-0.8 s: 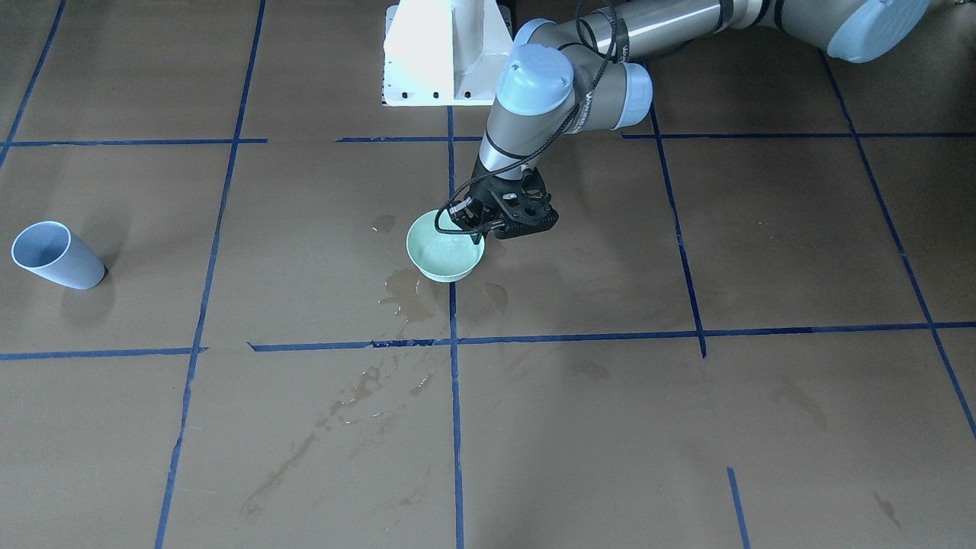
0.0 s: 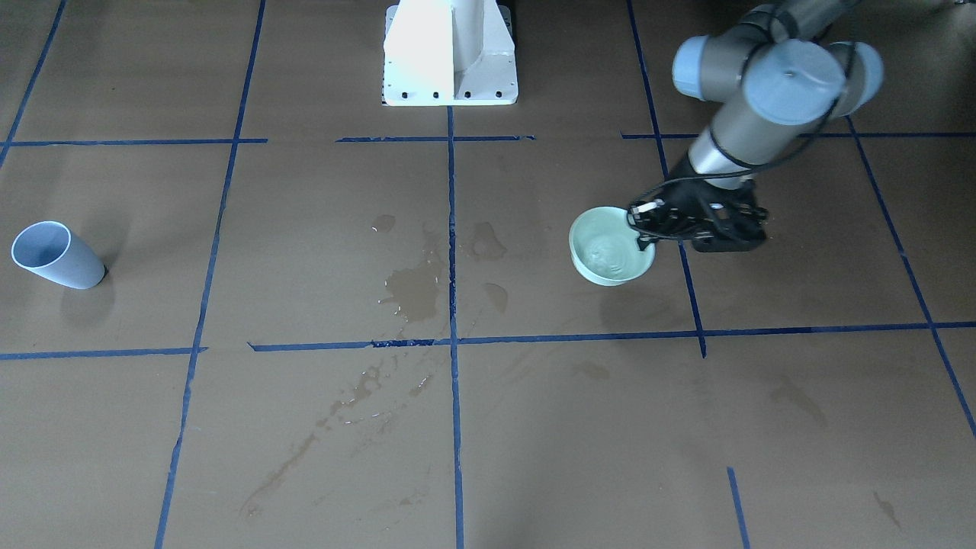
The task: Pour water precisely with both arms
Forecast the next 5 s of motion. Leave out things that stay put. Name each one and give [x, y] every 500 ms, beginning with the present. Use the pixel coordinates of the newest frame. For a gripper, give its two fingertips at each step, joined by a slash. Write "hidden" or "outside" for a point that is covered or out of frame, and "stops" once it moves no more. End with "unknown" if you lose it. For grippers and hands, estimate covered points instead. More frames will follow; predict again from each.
pale green bowl: [612, 247] [721, 228] [830, 209] [831, 225] [816, 232] [793, 235] [789, 235] stops
robot's left gripper: [636, 248]/[635, 248] [786, 238]/[784, 238] [857, 217]/[856, 217] [861, 233]/[860, 233] [835, 239]/[833, 239] [814, 240]/[813, 240] [809, 241]/[802, 240] [828, 243]/[799, 237] [893, 250]/[847, 237] outside/[934, 217] outside

